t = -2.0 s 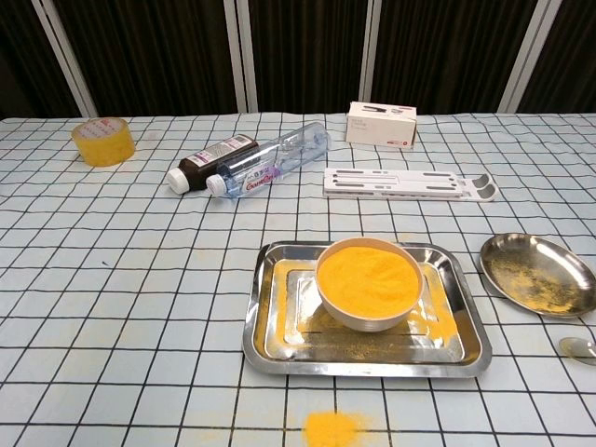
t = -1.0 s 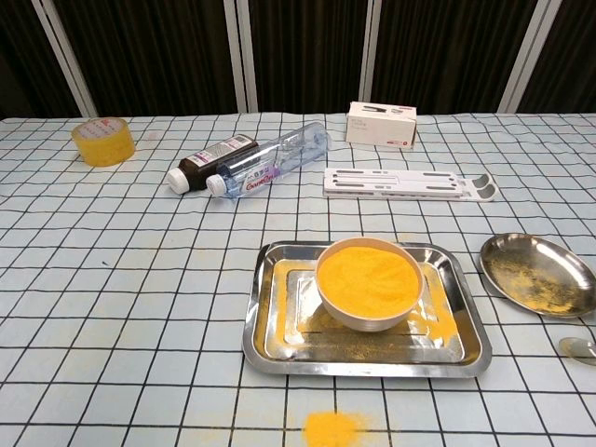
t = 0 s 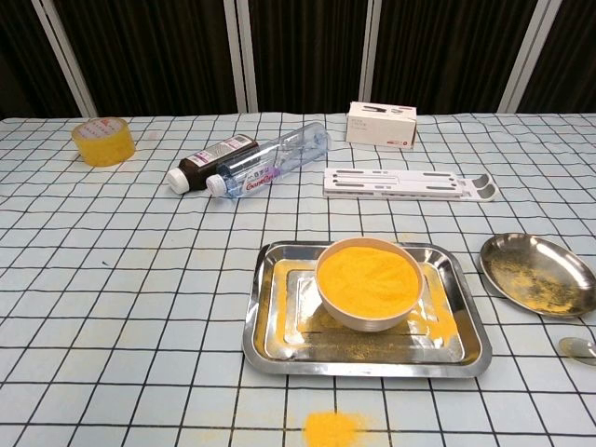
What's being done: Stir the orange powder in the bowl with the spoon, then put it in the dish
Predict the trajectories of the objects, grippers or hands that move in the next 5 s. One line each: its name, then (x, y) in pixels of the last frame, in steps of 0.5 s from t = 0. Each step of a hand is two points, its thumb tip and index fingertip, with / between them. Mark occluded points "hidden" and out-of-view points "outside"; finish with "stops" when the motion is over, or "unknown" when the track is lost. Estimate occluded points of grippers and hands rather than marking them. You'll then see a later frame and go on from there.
clear plastic spoon: (581, 351) (581, 351) (583, 354) (584, 348) (571, 301) (532, 248) (428, 251) (398, 264) (412, 264) (422, 266) (421, 266)
right robot hand: outside outside outside outside outside (571, 257)/(568, 242) (469, 259)/(466, 246) (439, 267)/(436, 254) (451, 268)/(450, 255) (464, 267)/(460, 255) (465, 270)/(441, 232)

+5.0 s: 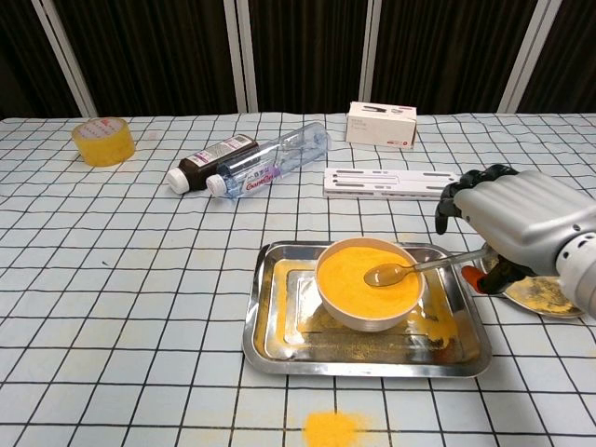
clear plastic spoon: (421, 266) (421, 266) (421, 266) (421, 266) (420, 267) (420, 267) (419, 268) (418, 269) (412, 258) (419, 248) (429, 253)
right robot hand: (465, 270)/(441, 232) (469, 274)/(443, 235) (459, 267)/(442, 241) (454, 273)/(441, 251) (452, 277)/(442, 258) (449, 275)/(442, 259) (447, 267)/(440, 259) (446, 264)/(439, 258) (442, 252)/(434, 247) (453, 234)/(443, 228) (463, 232)/(453, 225)

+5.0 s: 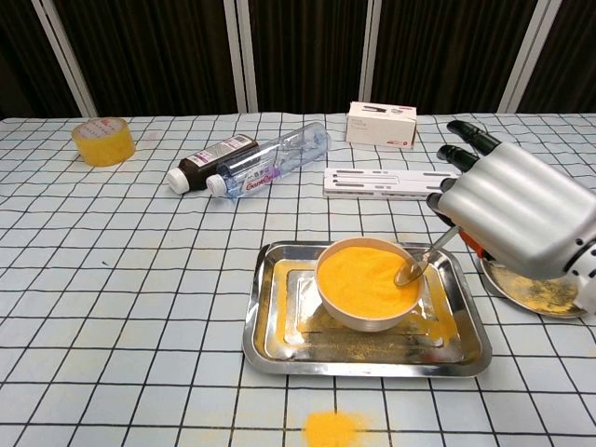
clear plastic spoon: (429, 253) (425, 258) (400, 263) (395, 252) (400, 242) (400, 250) (390, 257) (384, 251) (383, 240) (377, 245) (379, 256)
right robot hand: (463, 232)/(453, 225) (455, 237)/(445, 231) (427, 248)/(418, 239) (420, 237)/(411, 229) (423, 227)/(414, 220) (421, 236)/(412, 229) (409, 242)/(399, 236) (402, 233)/(392, 227) (402, 221)/(392, 215) (396, 227)/(386, 221) (399, 240)/(389, 233)

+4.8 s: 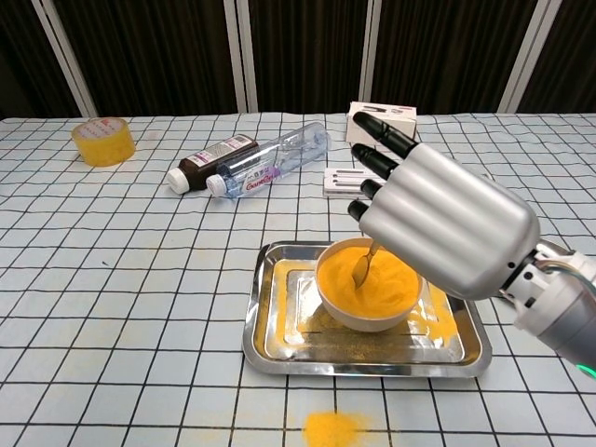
clear plastic spoon: (371, 254) (391, 259) (396, 253) (383, 254) (377, 260) (401, 254) (390, 258) (380, 266) (395, 266) (410, 260) (413, 264)
right robot hand: (389, 239)/(379, 233) (413, 241)/(403, 233) (421, 231)/(411, 224) (409, 233)/(399, 227) (406, 243)/(397, 236) (433, 236)/(424, 229) (422, 240)/(412, 233) (414, 249)/(403, 242) (430, 251)/(420, 245) (445, 242)/(435, 235) (448, 245)/(438, 238)

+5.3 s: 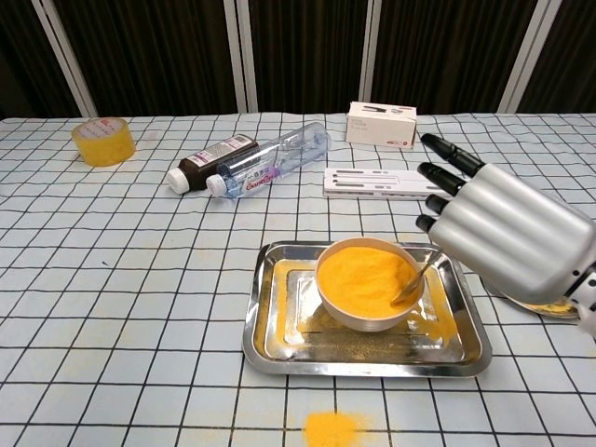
clear plastic spoon: (420, 273) (410, 273) (396, 258) (405, 258) (424, 270) (396, 277) (393, 262) (399, 246) (389, 246) (377, 260) (386, 275)
right robot hand: (453, 254)/(442, 248) (436, 260)/(426, 252) (419, 242)/(410, 235) (430, 241)/(421, 234) (453, 252)/(442, 246) (419, 266)/(409, 261) (413, 248)/(402, 241) (422, 230)/(412, 223) (412, 232)/(402, 226) (401, 251)/(391, 245) (412, 267)/(401, 261)

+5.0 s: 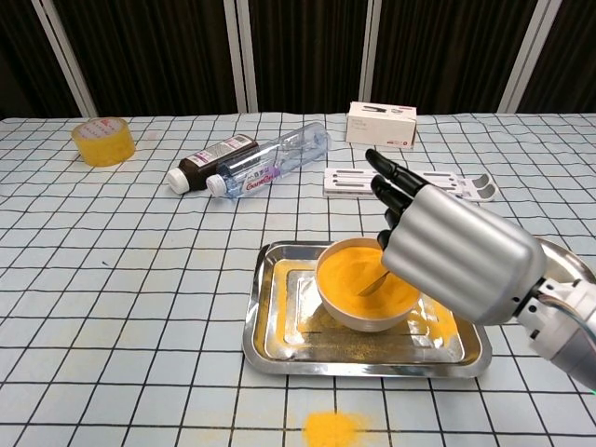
clear plastic spoon: (386, 275) (394, 238) (385, 255) (391, 254) (406, 242) (405, 255) (389, 263) (395, 244) (463, 202) (531, 212) (564, 251)
right robot hand: (412, 267)/(401, 261) (417, 226)/(407, 220) (411, 248)/(401, 241) (418, 247)/(408, 240) (430, 230)/(420, 223) (422, 241)/(413, 236) (403, 246)/(394, 240) (411, 228)/(401, 222) (500, 184)/(489, 178) (571, 200)/(563, 193) (594, 249)/(591, 239)

